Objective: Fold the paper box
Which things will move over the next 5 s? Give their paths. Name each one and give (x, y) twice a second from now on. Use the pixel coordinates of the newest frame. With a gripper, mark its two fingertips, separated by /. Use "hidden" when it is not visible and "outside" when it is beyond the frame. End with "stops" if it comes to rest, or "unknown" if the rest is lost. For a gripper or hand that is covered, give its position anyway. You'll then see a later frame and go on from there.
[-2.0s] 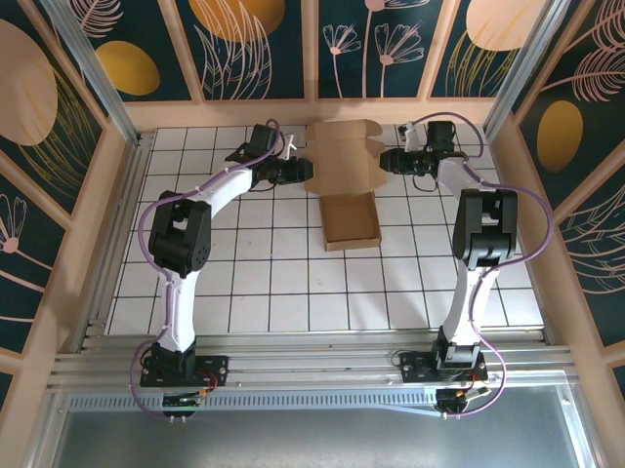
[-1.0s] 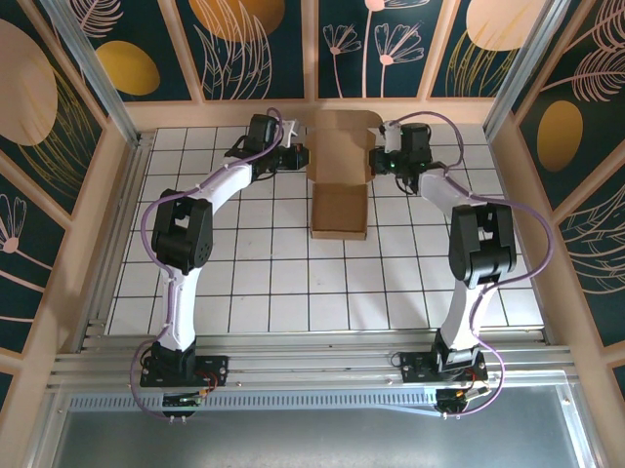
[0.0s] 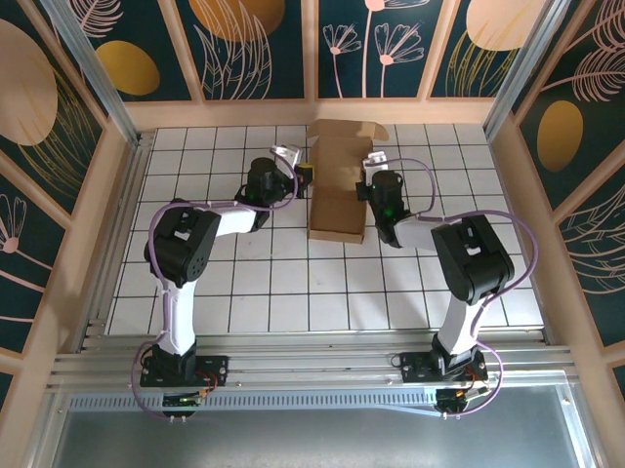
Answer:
brown cardboard box: (340, 182) (341, 197) (342, 210) (343, 217) (343, 223) (344, 228) (345, 233) (346, 238) (350, 241) (353, 241) (357, 243)
robot's left gripper: (313, 167)/(313, 167) (311, 182)/(311, 182) (311, 197)/(311, 197) (311, 205)/(311, 205) (315, 211)/(315, 211) (314, 223)/(314, 223) (315, 226)/(315, 226) (317, 226)/(317, 226) (321, 226)/(321, 226) stops
robot's right gripper: (369, 169)/(369, 169) (367, 185)/(370, 185) (367, 207)/(371, 206) (371, 213)/(373, 213) (373, 217)/(373, 217) (370, 229)/(372, 229) (369, 239)/(371, 238) (370, 245)/(379, 244) (373, 239)/(394, 234) (362, 154)/(382, 154) (364, 193)/(376, 196)

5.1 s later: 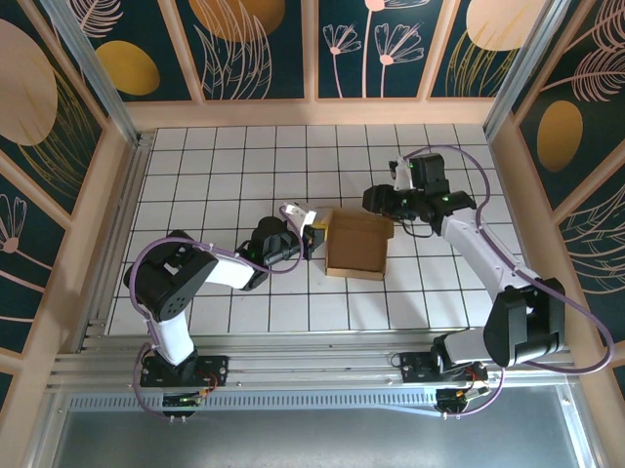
brown cardboard box: (357, 244) (362, 249) (369, 258) (372, 259) (373, 248) (363, 246) (362, 246) (365, 246) (358, 247) (352, 248) (351, 248)
robot's left gripper: (327, 228)/(327, 228) (330, 231)/(330, 231) (345, 233)/(345, 233) (353, 235)/(353, 235) (339, 232)/(339, 232) (329, 227)/(329, 227) (331, 230)/(331, 230) (342, 230)/(342, 230) (340, 240)/(340, 240) (330, 253)/(331, 253) (303, 229)/(316, 235)
robot's right gripper: (363, 201)/(376, 204) (362, 204)/(375, 207) (364, 210)/(373, 213) (367, 212)/(378, 215) (410, 177)/(425, 186) (422, 221)/(435, 231) (403, 239)/(411, 245) (397, 238)/(404, 243) (397, 241)/(406, 247) (399, 245)/(409, 252) (395, 191)/(406, 194)

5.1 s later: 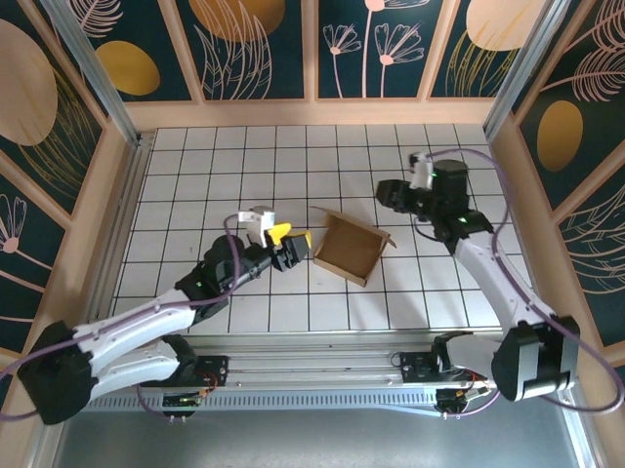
brown cardboard box: (351, 248) (350, 258) (350, 258) (350, 258) (351, 256) (353, 248) (342, 229) (330, 210) (321, 199) (317, 198) (316, 198)
robot's left gripper: (291, 226)/(309, 233) (255, 244)/(281, 241) (284, 236)/(314, 233) (311, 221)/(338, 220) (313, 222)/(341, 222) (318, 228)/(344, 224) (340, 236)/(351, 231) (328, 225)/(339, 218) (299, 196)/(308, 186) (297, 199)/(304, 186) (264, 180)/(281, 157)
robot's right gripper: (377, 188)/(388, 189) (349, 259)/(357, 259) (366, 230)/(384, 236) (383, 247)/(391, 255) (385, 249)/(386, 250) (390, 249)/(390, 249) (389, 249)/(393, 252) (350, 236)/(373, 217) (326, 250)/(337, 219) (325, 216)/(331, 202) (327, 215)/(334, 201)

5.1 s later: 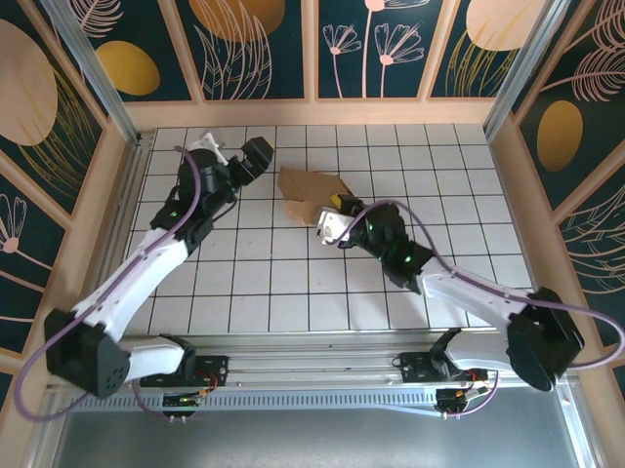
brown cardboard box: (315, 198) (327, 228) (327, 237) (326, 235) stops
robot's left gripper: (245, 163)/(267, 144) (216, 179)/(248, 177) (223, 194)/(253, 191) (230, 196)/(261, 197) (249, 201)/(276, 209) (269, 194)/(292, 204) (278, 206)/(299, 216) (282, 209)/(294, 214) (287, 212)/(290, 213) (295, 216)/(296, 216) (296, 216)/(297, 216)
robot's right gripper: (327, 216)/(333, 200) (334, 239)/(335, 224) (334, 248)/(335, 227) (327, 237)/(329, 211) (332, 213)/(344, 188) (363, 207)/(374, 201) (359, 218)/(368, 213) (362, 215)/(368, 212) (356, 217)/(358, 215) stops

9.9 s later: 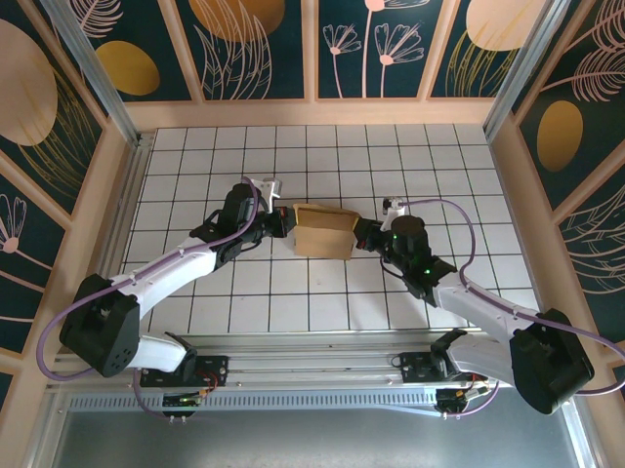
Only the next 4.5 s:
brown cardboard box: (324, 231) (325, 235) (326, 237) (326, 234) (326, 232) (326, 232) (326, 234) (329, 245) (332, 256) (333, 260)
robot's left gripper: (296, 216)/(296, 216) (293, 223)/(299, 223) (286, 232)/(299, 232) (281, 227)/(295, 227) (270, 188)/(285, 181) (283, 198)/(296, 191) (288, 213)/(298, 207) (290, 216)/(298, 210) (287, 243)/(295, 239) (285, 276)/(302, 269)
robot's right gripper: (357, 223)/(357, 223) (357, 225)/(358, 225) (356, 230)/(361, 231) (352, 237)/(367, 239) (367, 193)/(380, 200) (358, 206)/(371, 215) (353, 218)/(366, 226) (354, 223)/(365, 229) (352, 248)/(362, 251) (360, 265)/(375, 271)

